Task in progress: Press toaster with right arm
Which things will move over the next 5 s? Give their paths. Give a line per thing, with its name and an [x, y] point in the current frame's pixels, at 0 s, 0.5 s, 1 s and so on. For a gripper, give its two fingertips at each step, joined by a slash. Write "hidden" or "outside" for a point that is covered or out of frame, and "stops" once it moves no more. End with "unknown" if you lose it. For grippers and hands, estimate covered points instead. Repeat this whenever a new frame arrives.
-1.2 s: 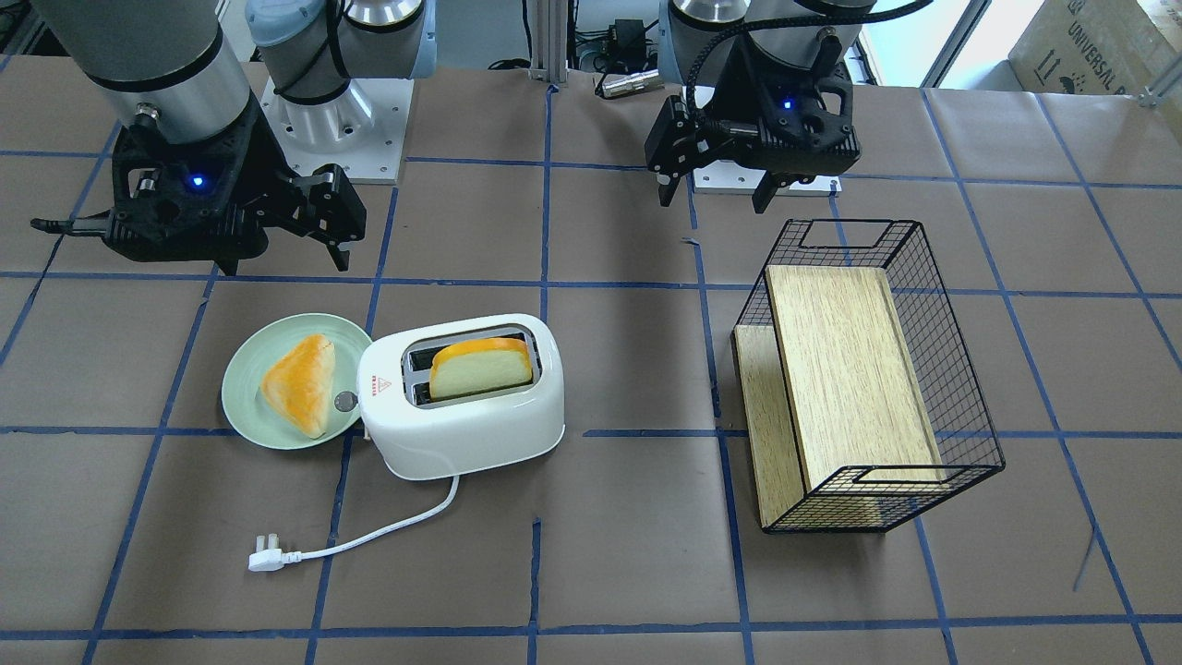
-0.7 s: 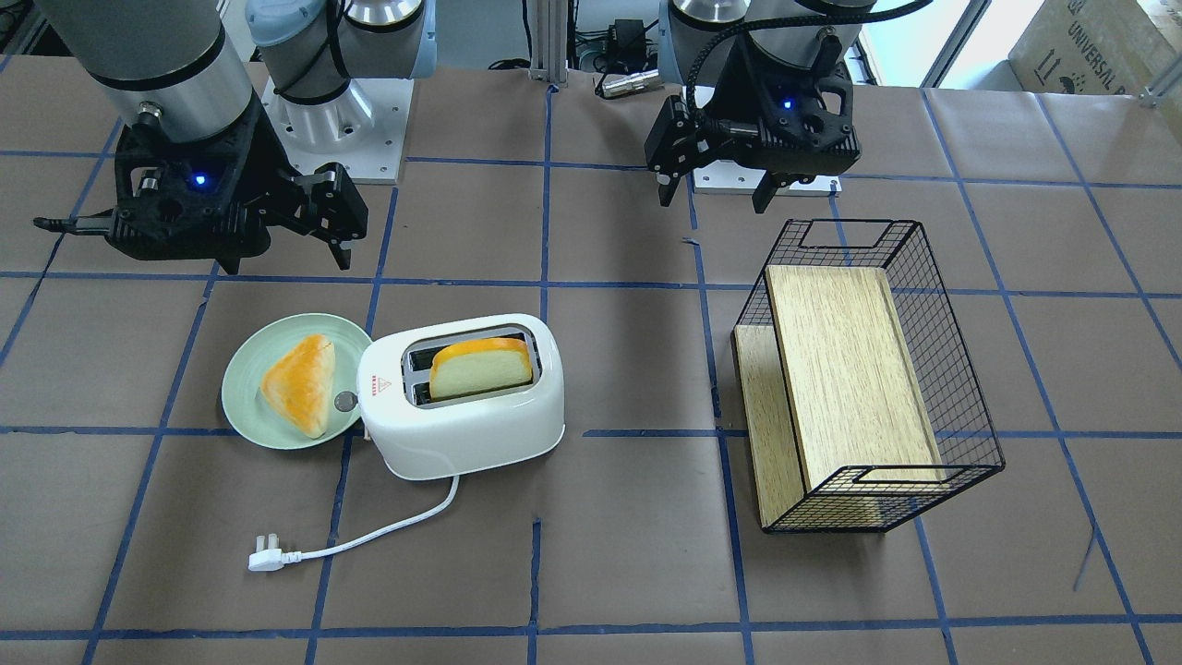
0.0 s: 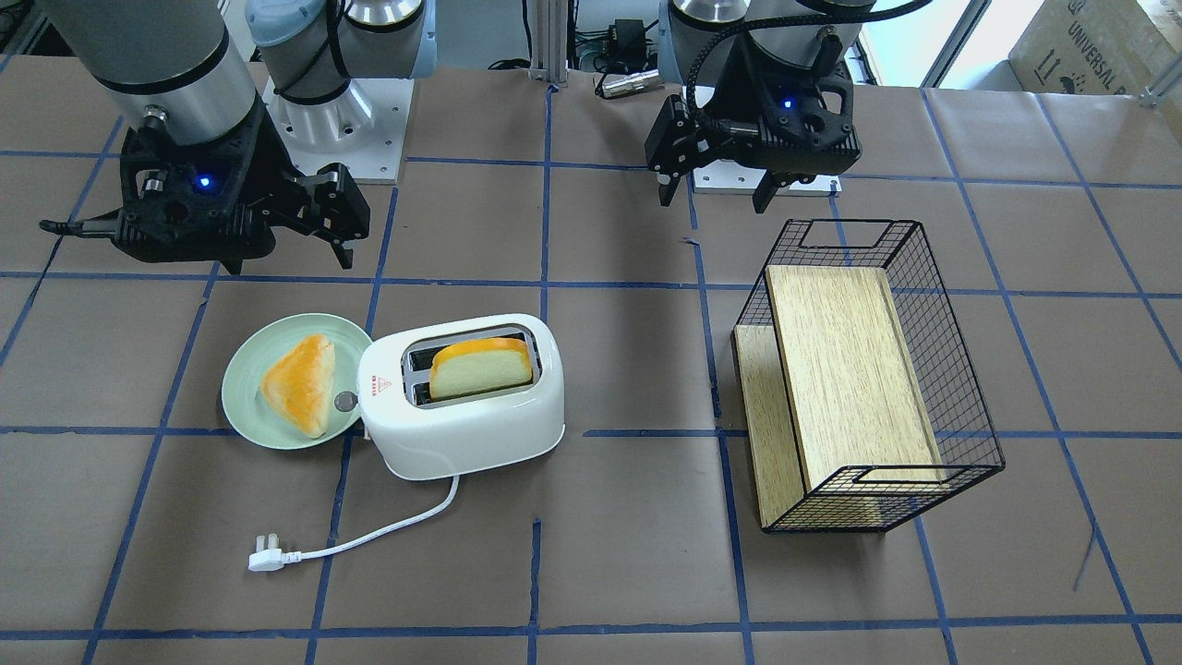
left gripper: [347, 266]/[235, 273] [325, 281]/[250, 289] [315, 314]/[274, 319] [307, 349]/[299, 351] [320, 377]/[312, 379] [327, 385]/[321, 387] [334, 389]/[328, 393] [340, 394]/[335, 398] [344, 402]/[338, 405] [347, 416]/[342, 420] [349, 422]/[343, 426]

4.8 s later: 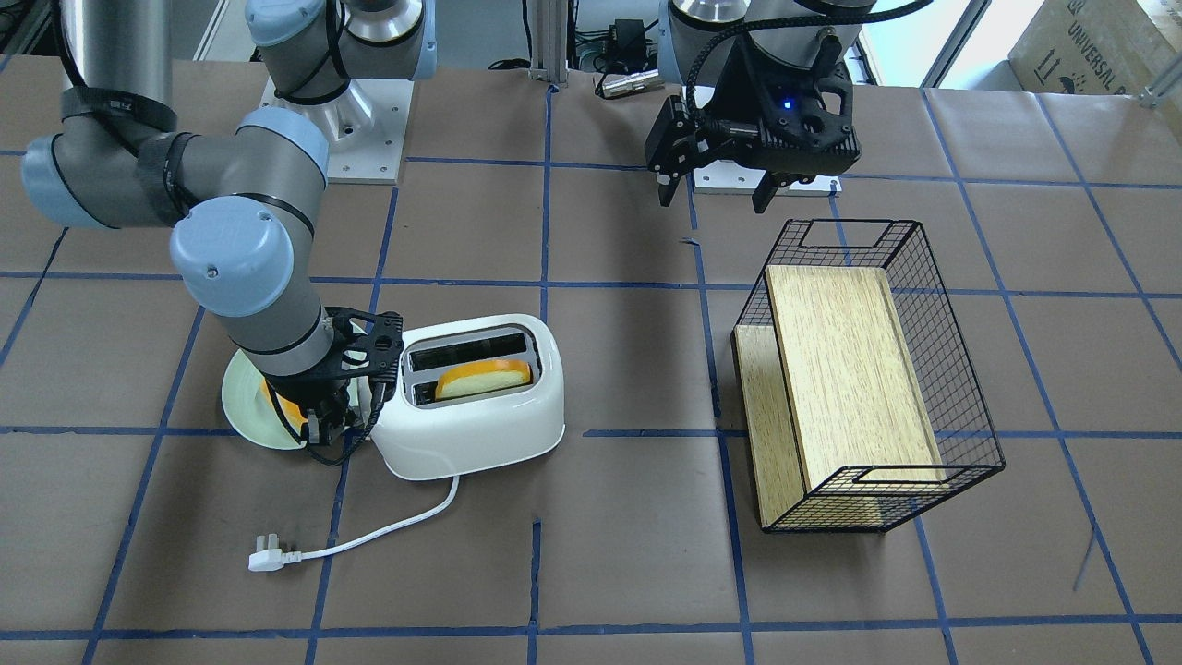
left gripper: [349, 425]/[343, 429] [348, 418]/[342, 421] [347, 410]/[341, 414] [345, 403]/[340, 406] [324, 352]/[317, 355] [303, 300]/[294, 303] [290, 262]/[272, 265] [304, 269]/[253, 270] [318, 276]/[233, 275] [329, 281]/[218, 279] [329, 281]/[218, 279]

